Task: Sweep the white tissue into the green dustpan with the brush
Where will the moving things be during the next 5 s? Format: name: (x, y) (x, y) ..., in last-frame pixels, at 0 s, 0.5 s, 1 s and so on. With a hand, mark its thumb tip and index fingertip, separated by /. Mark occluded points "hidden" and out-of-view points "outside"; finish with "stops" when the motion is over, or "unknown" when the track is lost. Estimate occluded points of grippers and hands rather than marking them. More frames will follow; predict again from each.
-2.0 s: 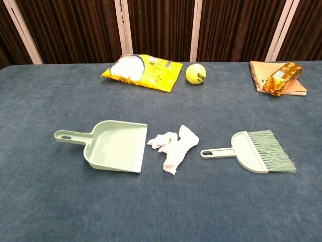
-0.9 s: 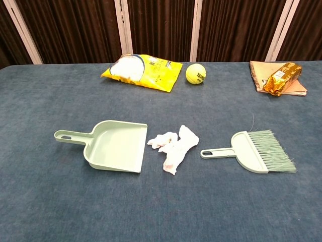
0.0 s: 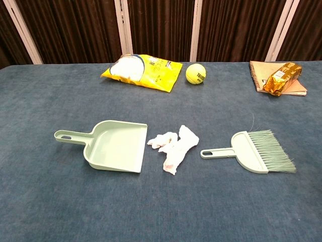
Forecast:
green hand brush: (254, 152) (254, 152) (254, 152) (254, 152) (254, 152) (254, 153) (246, 148) (236, 136) (232, 127) stops
left robot hand: outside outside outside outside outside outside outside outside outside (12, 130)/(41, 82) (39, 145)/(55, 120)
right robot hand: outside (242, 143)/(228, 118) (208, 159)/(198, 137) (221, 159)/(212, 140) (229, 162)/(223, 148) (227, 163)/(222, 150) (221, 152)/(218, 139) (216, 129)/(214, 116) (219, 114)/(217, 102) (224, 110)/(222, 100) (225, 113)/(222, 102)

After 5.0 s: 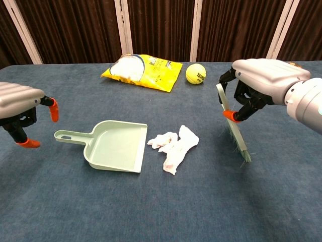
green dustpan: (112, 145) (112, 145) (114, 146) (120, 149) (130, 153) (134, 155) (135, 156) (130, 155) (127, 155) (138, 159) (140, 160)
green hand brush: (234, 127) (235, 127) (237, 129) (236, 127) (236, 119) (240, 113) (241, 119) (240, 130) (243, 138) (235, 162) (185, 165)
long white tissue: (181, 150) (181, 150) (181, 150) (182, 150) (185, 154) (187, 156) (190, 158) (194, 160) (195, 162) (193, 165) (148, 165)
small crumpled white tissue: (164, 142) (164, 142) (165, 142) (170, 142) (177, 142) (180, 142) (182, 142) (181, 141) (180, 139) (182, 139) (183, 140)
left robot hand: (39, 145)/(55, 120) (57, 145)/(69, 127) (68, 145)/(76, 131) (75, 146)/(81, 134) (85, 152)/(91, 139) (88, 155)/(94, 142) (89, 157)/(94, 144) (84, 154)/(90, 141) (81, 152)/(86, 139) (91, 158)/(97, 145) (94, 159)/(99, 146)
right robot hand: (225, 113)/(222, 102) (225, 113)/(223, 102) (226, 115)/(223, 104) (228, 112)/(225, 101) (238, 103)/(235, 92) (247, 95)/(244, 84) (249, 100)/(245, 89) (247, 112)/(242, 101) (238, 118)/(238, 108) (202, 135)/(212, 129) (172, 126)/(190, 118)

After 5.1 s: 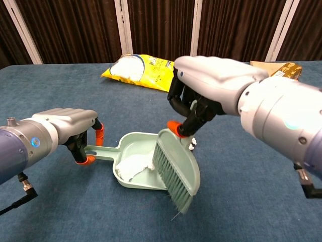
green dustpan: (140, 160) (138, 159) (132, 153) (131, 149) (138, 150) (139, 149) (137, 148) (140, 150) (147, 152) (149, 153) (153, 154)
green hand brush: (177, 164) (197, 123) (222, 116) (227, 125) (201, 134) (190, 120) (209, 99) (215, 131) (193, 138) (186, 118) (197, 96)
long white tissue: (140, 165) (142, 164) (137, 157) (136, 153) (141, 155) (142, 155) (142, 153) (144, 155) (147, 156) (146, 153) (148, 152)
small crumpled white tissue: (183, 140) (181, 140) (180, 139) (179, 139) (173, 141) (168, 142) (170, 141) (171, 142) (169, 142) (157, 138) (158, 137)
left robot hand: (94, 159)/(99, 146) (92, 157)/(97, 143) (87, 151)/(92, 138) (86, 149)/(90, 137) (93, 152)/(97, 139) (94, 151)/(98, 139) (93, 150)/(97, 138) (95, 151)/(99, 138) (102, 155)/(106, 142) (104, 155)/(108, 142) (107, 155)/(111, 142)
right robot hand: (169, 124)/(187, 115) (192, 86)/(209, 75) (218, 82)/(234, 74) (220, 95)/(235, 88) (190, 104)/(207, 96) (183, 86)/(201, 77) (203, 66)/(220, 57) (205, 101)/(221, 94) (180, 105)/(197, 98) (176, 82)/(195, 73) (189, 59)/(210, 49)

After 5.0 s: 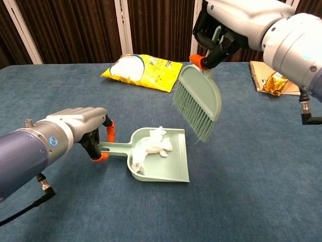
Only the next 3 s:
green hand brush: (198, 95) (211, 95) (237, 87) (289, 87) (269, 161) stops
left robot hand: (108, 155)/(111, 142) (102, 156)/(112, 113) (82, 138)/(94, 94) (48, 116)/(61, 70) (38, 116)/(53, 58) outside outside
right robot hand: (191, 57)/(212, 47) (203, 55)/(224, 45) (230, 50)/(250, 40) (277, 55)/(289, 49) (265, 74)/(273, 70) outside outside

